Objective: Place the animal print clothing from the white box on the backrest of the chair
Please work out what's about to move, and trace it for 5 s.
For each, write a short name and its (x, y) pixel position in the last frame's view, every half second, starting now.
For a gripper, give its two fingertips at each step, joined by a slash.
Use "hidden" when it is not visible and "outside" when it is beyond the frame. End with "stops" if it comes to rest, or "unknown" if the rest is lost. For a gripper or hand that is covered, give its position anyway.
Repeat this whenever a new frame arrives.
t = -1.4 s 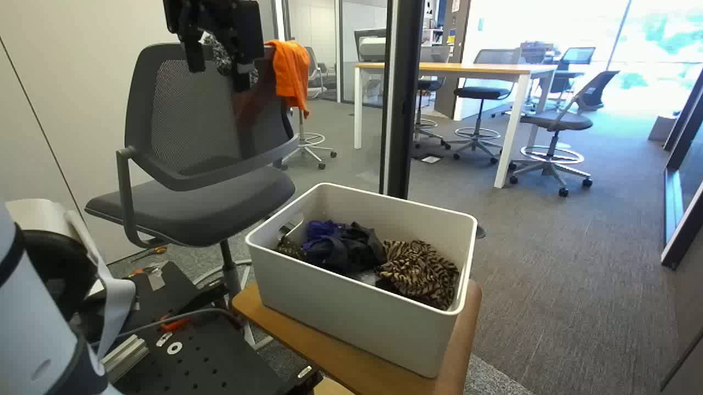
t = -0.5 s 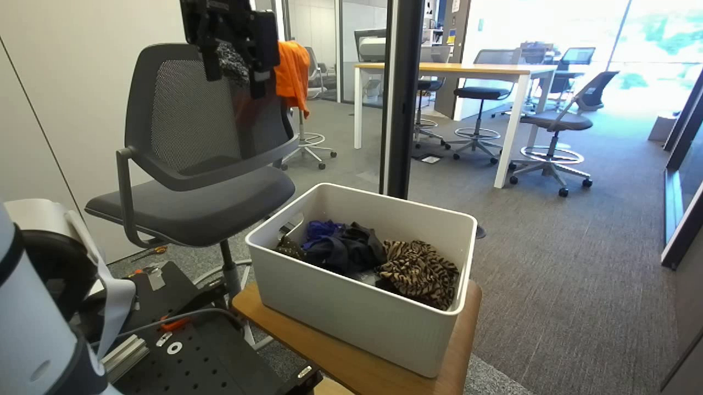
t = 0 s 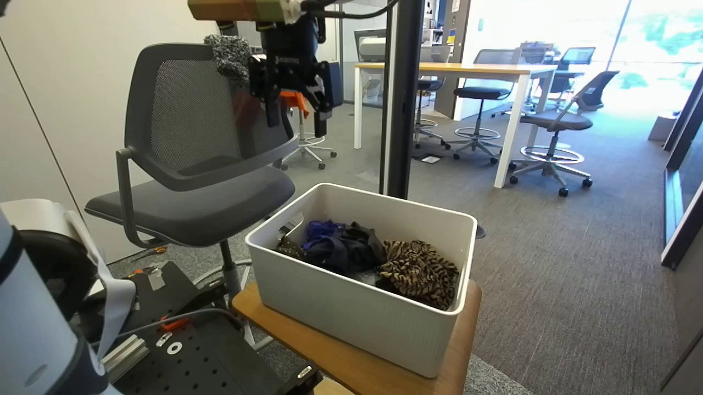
gripper: (321, 135)/(277, 127) (360, 180)/(310, 179) (389, 233)/(340, 228) (402, 269)/(355, 262) (411, 295)/(365, 284) (426, 305)/(380, 293) (428, 310)/(382, 298) (427, 312)/(382, 299) (415, 313)/(389, 305) (395, 307)/(392, 306) (376, 282)/(372, 279)

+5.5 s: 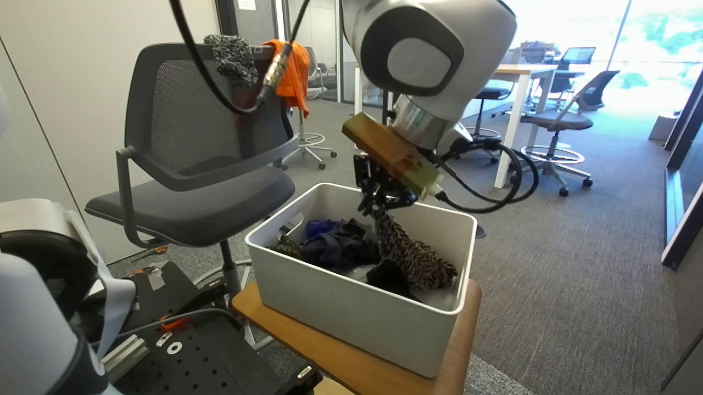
animal print clothing: (414, 259) (396, 229) (360, 165) (316, 126) (272, 88) (237, 60) (237, 72) (238, 84) (240, 90) (240, 96) (240, 97)
gripper: (365, 214)/(362, 211) (351, 141)/(347, 138) (317, 39)/(314, 37) outside outside outside outside (151, 10)/(148, 10) (171, 39)/(167, 38) (179, 42)/(167, 40) (187, 29)/(151, 24)

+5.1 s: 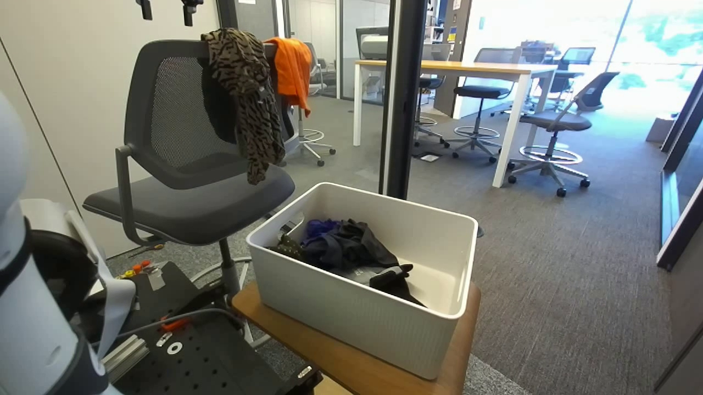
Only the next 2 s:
gripper: (188, 24)/(150, 19) outside outside outside outside

